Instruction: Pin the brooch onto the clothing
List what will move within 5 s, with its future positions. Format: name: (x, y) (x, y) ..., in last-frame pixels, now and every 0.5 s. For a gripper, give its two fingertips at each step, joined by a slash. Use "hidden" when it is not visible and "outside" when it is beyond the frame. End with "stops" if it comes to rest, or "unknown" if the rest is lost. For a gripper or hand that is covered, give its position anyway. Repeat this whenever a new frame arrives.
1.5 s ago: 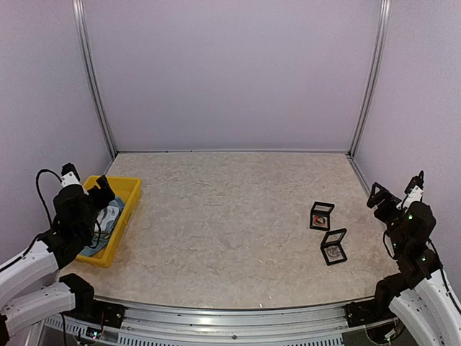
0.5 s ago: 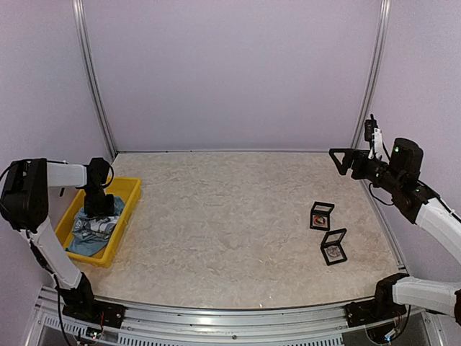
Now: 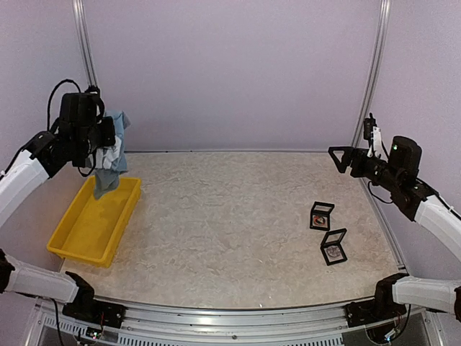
light blue T-shirt: (109, 151) (165, 181) (220, 211) (213, 210) (211, 209) (221, 186) (235, 199) (238, 204) (238, 203) (238, 192) (226, 167)
robot's left gripper: (103, 128)/(104, 128) (209, 151)/(210, 151) (189, 193)/(203, 193) (166, 192)/(187, 191) (165, 197)/(185, 196) (145, 149)/(166, 146) (189, 180)/(209, 188) (200, 229)/(213, 242) (207, 225)/(207, 225) (196, 165)/(197, 165) (167, 107)/(168, 107)
robot's right gripper: (330, 149)/(350, 151) (324, 146)/(342, 148) (272, 183)/(289, 179) (241, 235)/(255, 228) (236, 223)/(236, 223) (234, 111)/(234, 111) (281, 161)/(285, 163) (264, 170)/(278, 168) (251, 184)/(257, 181) (255, 142)/(255, 142) (305, 81)/(306, 81)

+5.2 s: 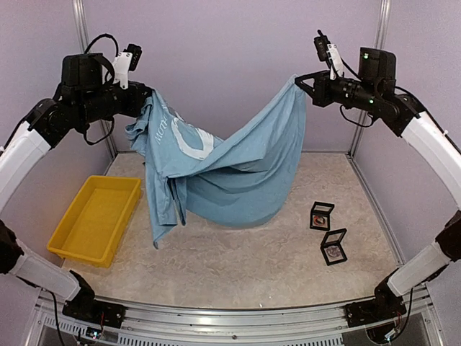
light blue T-shirt: (220, 164) (232, 184) (241, 197) (242, 196) (242, 198) (226, 143) (210, 140) (219, 186) (222, 210) (224, 226) (224, 232)
robot's left gripper: (153, 93)/(153, 93) (162, 142)/(182, 145) (156, 208)/(177, 212) (166, 216)/(167, 216) (159, 185)/(160, 185) (149, 66)/(150, 66) (143, 41)/(144, 41) (168, 186)/(168, 186) (156, 246)/(156, 246) (127, 235)/(128, 235) (128, 211)/(148, 207)
robot's right gripper: (297, 81)/(297, 81) (278, 127)/(278, 127) (280, 141)/(280, 141) (285, 138)/(285, 138) (297, 145)/(297, 145) (300, 67)/(300, 67) (308, 59)/(308, 59) (285, 192)/(285, 192) (297, 239)/(297, 239) (311, 258)/(315, 258) (295, 223)/(307, 220)

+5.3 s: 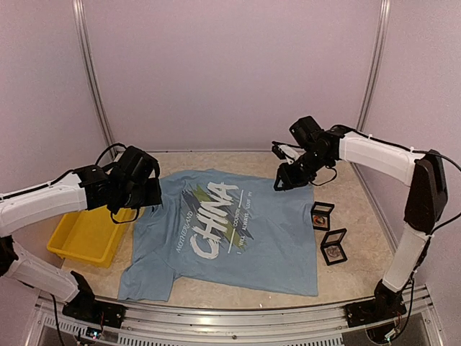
light blue T-shirt: (223, 234) (223, 234) (223, 234) (224, 236) (226, 243) (228, 245) (228, 246) (228, 245) (226, 238) (222, 227) (222, 228)
robot's left gripper: (147, 194)/(161, 192) (172, 166)/(192, 166) (178, 176)/(191, 176) (192, 180)/(192, 180) (207, 230)/(215, 237) (193, 202)/(206, 208) (189, 207)/(203, 210) (201, 215)/(201, 215) (194, 172)/(194, 172) (180, 136)/(180, 136) (179, 150)/(179, 150)
robot's right gripper: (275, 189)/(282, 187) (264, 200)/(269, 199) (262, 205)/(267, 203) (261, 204)/(267, 202) (262, 203)/(268, 202) (265, 196)/(272, 193) (232, 209)/(239, 206) (225, 211)/(225, 211) (217, 173)/(217, 173) (211, 153)/(211, 153) (217, 153)/(227, 151)

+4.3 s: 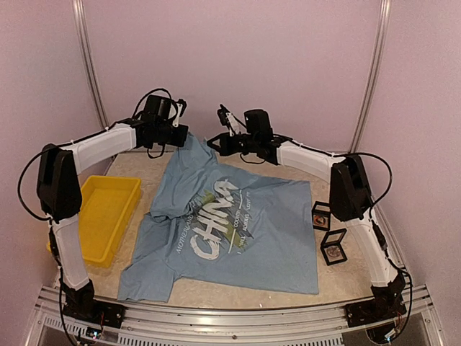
robot's left gripper: (183, 136)/(184, 136) (181, 142)/(181, 142) (174, 145)/(180, 147) (158, 141)/(175, 144) (163, 185)/(169, 186) (151, 179)/(158, 179) (151, 158)/(161, 159) (153, 205)/(161, 206) (141, 217)/(149, 219) (145, 213)/(154, 215) (171, 243)/(181, 246)
robot's right gripper: (210, 144)/(210, 144) (211, 153)/(217, 152) (238, 141)/(247, 138) (295, 175)/(295, 175) (301, 190)/(301, 190) (300, 178)/(300, 178) (294, 173)/(294, 173) (270, 202)/(270, 202) (284, 210)/(284, 210) (280, 206)/(280, 206) (244, 247)/(244, 247)

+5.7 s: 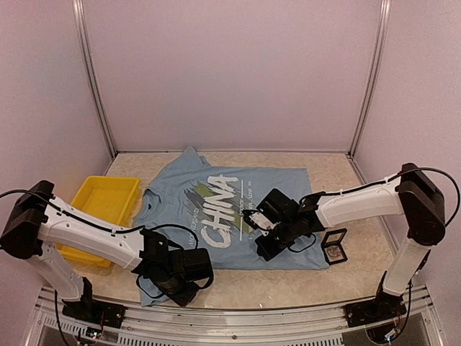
black hinged display box: hidden hidden hidden hidden (326, 211) (326, 211) (326, 211) (328, 211) (331, 207) (333, 205) (335, 203)
robot's left gripper: (179, 293)/(190, 300) (189, 304)/(189, 304) (195, 290)/(206, 301) (149, 253)/(161, 252) (136, 257)/(149, 255) (154, 196)/(179, 195) (162, 195)/(188, 198) (162, 196)/(187, 200) (161, 196)/(186, 200) (161, 199)/(186, 204) (164, 204)/(189, 210)
robot's right gripper: (258, 254)/(258, 254) (265, 259)/(265, 259) (278, 254)/(278, 254) (295, 253)/(296, 253) (303, 255)/(303, 255) (304, 190)/(329, 183) (303, 199)/(317, 194) (317, 216)/(325, 213) (321, 216)/(328, 214) (321, 211)/(336, 206) (319, 208)/(336, 206)

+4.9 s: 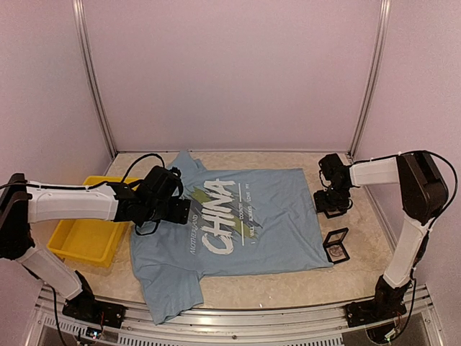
round red brooch: hidden (331, 208) hidden hidden hidden hidden hidden hidden hidden (292, 179) (235, 161)
robot's left gripper: (164, 204)/(188, 210) (165, 205)/(189, 212) (167, 207)/(191, 214) (167, 208)/(191, 214) (166, 208)/(190, 216) (166, 208)/(190, 216) (166, 208)/(190, 216) (166, 208)/(190, 216) (166, 208)/(190, 216) (175, 192)/(198, 201) (208, 168)/(221, 191)
robot's right gripper: (319, 208)/(336, 205) (320, 206)/(330, 204) (319, 206)/(332, 204) (317, 205)/(337, 203) (319, 204)/(331, 203) (321, 204)/(329, 204) (323, 205)/(330, 204) (326, 206)/(329, 206) (329, 205)/(330, 205) (287, 179)/(287, 179) (234, 164)/(234, 164)

